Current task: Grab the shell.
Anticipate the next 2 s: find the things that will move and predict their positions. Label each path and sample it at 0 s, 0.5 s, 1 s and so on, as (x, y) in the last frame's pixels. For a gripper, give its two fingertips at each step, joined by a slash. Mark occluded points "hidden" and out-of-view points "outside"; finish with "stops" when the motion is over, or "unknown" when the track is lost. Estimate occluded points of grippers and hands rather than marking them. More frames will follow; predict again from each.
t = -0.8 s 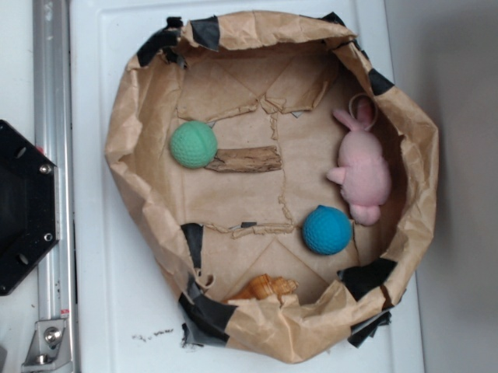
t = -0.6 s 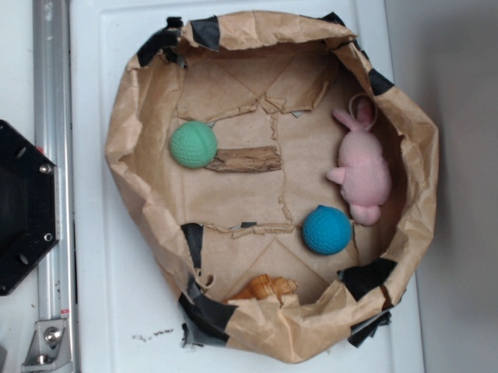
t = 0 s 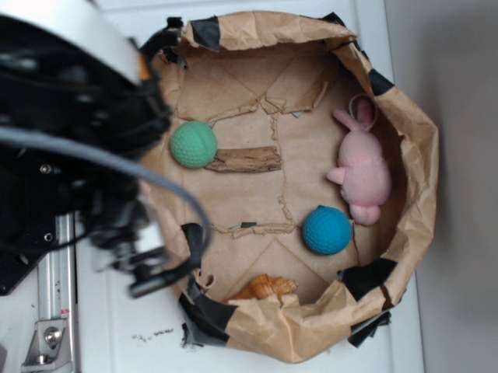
black robot gripper: (154, 256)/(134, 124) (262, 278)/(232, 172) (282, 325)/(257, 233) (289, 327)/(263, 249) (284, 311)/(269, 272)

